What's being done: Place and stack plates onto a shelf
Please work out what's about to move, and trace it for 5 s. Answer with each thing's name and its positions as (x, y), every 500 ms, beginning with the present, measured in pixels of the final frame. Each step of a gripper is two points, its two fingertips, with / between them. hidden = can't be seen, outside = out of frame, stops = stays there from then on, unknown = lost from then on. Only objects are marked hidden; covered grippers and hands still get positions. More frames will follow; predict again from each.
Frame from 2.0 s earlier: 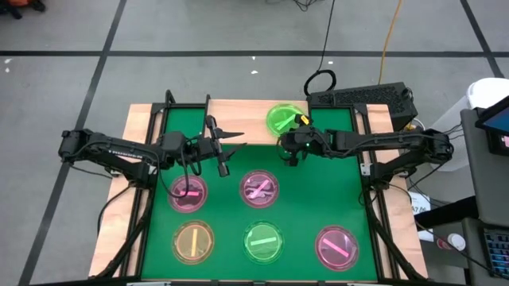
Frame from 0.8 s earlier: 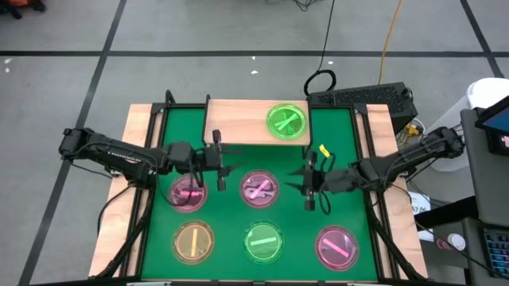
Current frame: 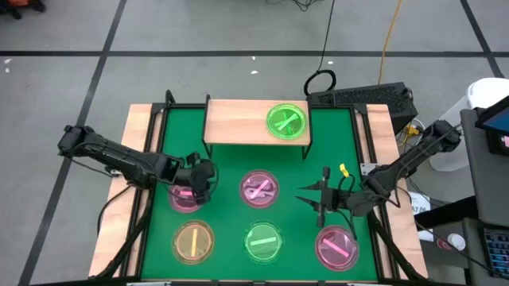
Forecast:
translucent pink plate: (188, 193) (188, 193) (188, 193) (188, 193) (188, 193) (188, 193) (188, 193) (188, 193) (189, 188) (199, 186) (222, 176)
robot's left gripper: (213, 176)/(215, 183) (204, 183)/(205, 191) (198, 195)/(200, 202) (198, 198)/(199, 205) (197, 202)/(198, 209) (198, 200)/(199, 208) (197, 202)/(199, 210) (195, 205)/(197, 212) (194, 203)/(195, 208) (199, 203)/(199, 203) (216, 198)/(216, 198)

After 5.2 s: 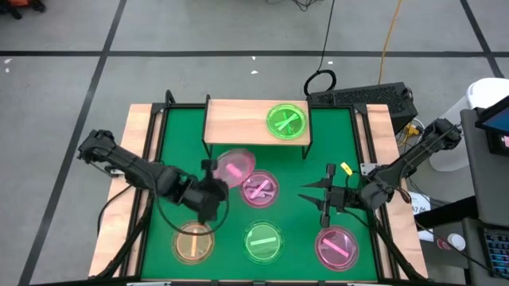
translucent pink plate: (234, 168) (270, 120) (280, 121) (284, 121) stops
robot's left gripper: (229, 185)/(229, 185) (262, 138)/(262, 138) (273, 132)/(272, 134) (276, 128)/(275, 133) (275, 119)/(274, 128) (267, 125)/(268, 136) (242, 142)/(244, 153) (233, 151)/(235, 161) (233, 149)/(235, 160) stops
robot's right gripper: (299, 194)/(300, 187) (312, 186)/(314, 178) (313, 185)/(315, 178) (312, 186)/(314, 178) (313, 185)/(315, 178) (312, 185)/(314, 178) (312, 185)/(314, 178) (307, 176)/(309, 170) (297, 169)/(300, 163) (293, 172)/(295, 166) (294, 183)/(295, 177)

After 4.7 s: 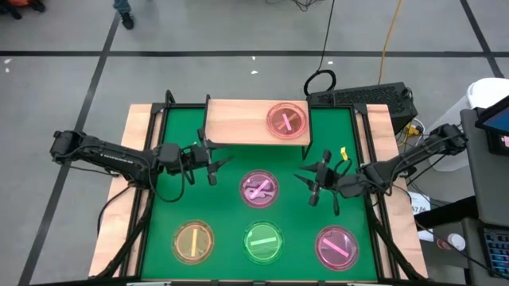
translucent pink plate: (259, 189) (259, 189) (259, 189) (259, 189) (259, 189) (259, 189) (259, 189) (259, 189) (270, 179) (265, 173) (257, 150)
robot's left gripper: (232, 146)/(235, 156) (233, 147)/(235, 157) (232, 146)/(235, 156) (231, 141)/(234, 151) (231, 143)/(234, 152) (231, 142)/(234, 152) (230, 141)/(234, 151) (229, 138)/(232, 148) (229, 139)/(232, 148) (216, 133)/(219, 142) (194, 121)/(199, 130)
robot's right gripper: (294, 174)/(296, 168) (295, 184)/(296, 178) (295, 189)/(296, 183) (296, 190)/(296, 184) (282, 197)/(282, 191) (279, 202)/(278, 196) (274, 204)/(273, 199) (273, 201)/(271, 196) (271, 197)/(271, 197) (268, 196)/(268, 196) (259, 171)/(259, 171)

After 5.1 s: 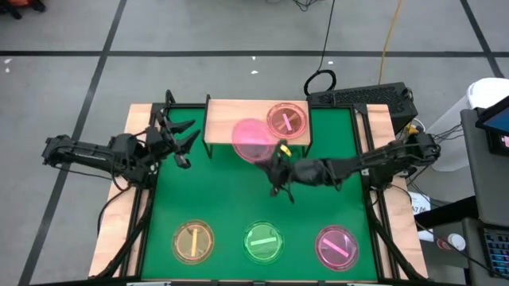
translucent pink plate: (254, 141) (242, 117) stops
translucent orange plate: (193, 242) (193, 242) (193, 242) (193, 242) (193, 242) (193, 242) (193, 242) (193, 242) (193, 242) (193, 242) (205, 242)
robot's left gripper: (195, 121)/(200, 130) (200, 123)/(204, 132) (201, 125)/(205, 134) (202, 126)/(206, 135) (208, 143)/(211, 152) (222, 176)/(223, 186) (212, 201)/(212, 210) (200, 213)/(199, 222) (199, 218)/(198, 226) (197, 217)/(197, 222) (204, 221)/(204, 221)
robot's right gripper: (254, 161)/(254, 161) (239, 134)/(239, 134) (236, 135)/(236, 135) (234, 135)/(235, 130) (245, 152)/(246, 144) (273, 184)/(274, 176) (277, 196)/(278, 188) stops

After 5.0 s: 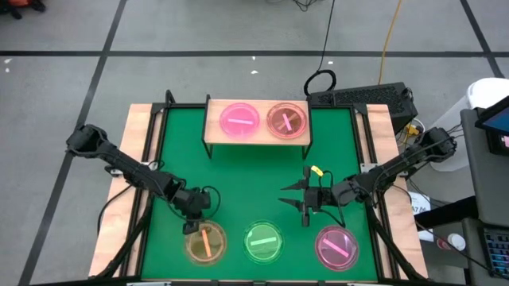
translucent orange plate: (205, 242) (209, 228) (215, 210) (216, 211) (216, 211) (216, 210) (218, 205) (220, 194) (229, 144) (239, 117) (240, 118)
robot's left gripper: (204, 221)/(204, 221) (208, 207)/(208, 207) (212, 190)/(212, 190) (209, 188)/(208, 196) (212, 221)/(209, 229) (212, 225)/(209, 233) (212, 223)/(211, 228) (214, 212)/(214, 213) (223, 156)/(223, 156) (234, 134)/(234, 135) (233, 132)/(232, 134)

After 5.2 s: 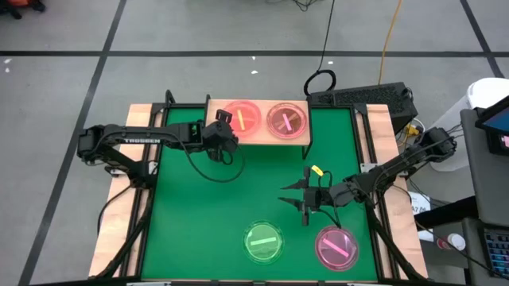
translucent pink plate: (336, 248) (336, 248) (336, 248) (336, 248) (336, 248) (332, 246) (312, 226) (280, 184) (251, 134) (241, 109) (242, 116)
robot's left gripper: (233, 130)/(232, 134) (231, 124)/(231, 130) (235, 157)/(236, 164) (236, 176)/(237, 184) (237, 176)/(237, 183) (233, 156)/(235, 163) (233, 157)/(235, 164) (222, 149)/(225, 155) (219, 149)/(222, 155) (207, 147)/(210, 152) (208, 147)/(211, 153)
robot's right gripper: (278, 197)/(278, 189) (282, 193)/(282, 185) (295, 201)/(294, 193) (326, 225)/(326, 219) (335, 231)/(337, 227) (334, 230)/(335, 228) (327, 227)/(327, 227) (296, 187)/(296, 187) (267, 122)/(267, 122) (252, 103)/(252, 103) (256, 102)/(257, 102)

